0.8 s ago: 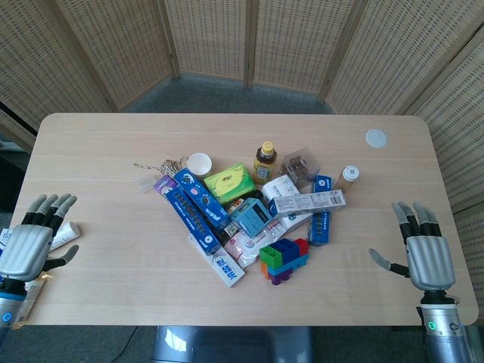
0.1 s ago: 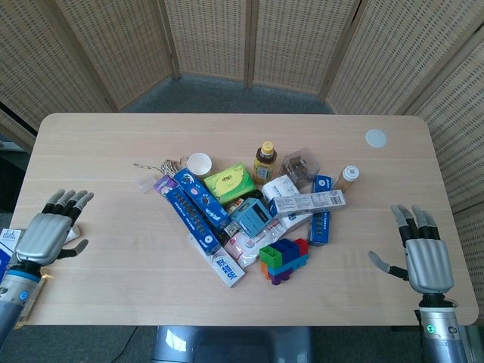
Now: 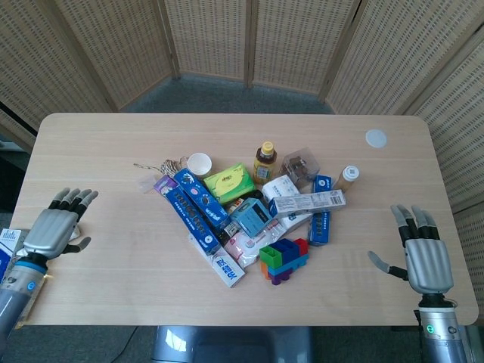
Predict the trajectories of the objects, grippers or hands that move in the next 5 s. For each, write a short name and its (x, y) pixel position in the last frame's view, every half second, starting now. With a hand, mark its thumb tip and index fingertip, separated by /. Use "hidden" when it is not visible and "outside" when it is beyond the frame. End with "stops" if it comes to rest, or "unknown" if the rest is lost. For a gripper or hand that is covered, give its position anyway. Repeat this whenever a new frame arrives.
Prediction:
small clear plastic box: (146, 184) (146, 184) (146, 184) (145, 187) (145, 188) (146, 188) (142, 195) (141, 202) (144, 208) (149, 217) (152, 221)
left robot hand: (90, 237)/(98, 192) (122, 220)/(133, 181) (140, 216)/(152, 180) (140, 232)/(154, 195) (124, 234)/(138, 194) (138, 223)/(150, 184) (137, 238)/(152, 201) (133, 246)/(151, 207) (135, 235)/(148, 197) (147, 232)/(159, 194) (155, 233)/(166, 196)
right robot hand: (369, 252)/(392, 206) (385, 253)/(413, 209) (394, 254)/(424, 211) (394, 252)/(424, 209) (387, 251)/(416, 207) (397, 255)/(428, 211) (398, 255)/(429, 212) (392, 254)/(422, 210) (396, 256)/(426, 212) (399, 258)/(430, 214) (401, 259)/(432, 215)

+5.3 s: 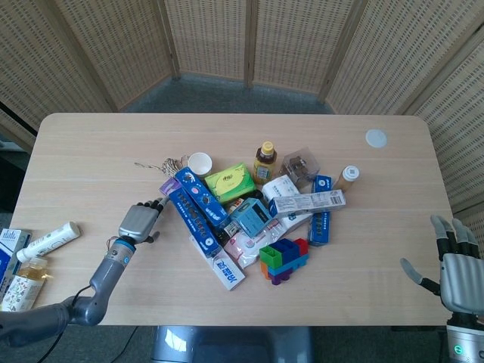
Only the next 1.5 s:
small clear plastic box: (151, 222) (150, 224) (135, 213) (115, 184)
left robot hand: (158, 233)/(168, 198) (157, 233)/(160, 216) (145, 221)/(144, 213) (131, 189)/(129, 180)
right robot hand: (402, 259)/(433, 216) (404, 258)/(435, 215) (399, 256)/(429, 213) (388, 259)/(414, 217)

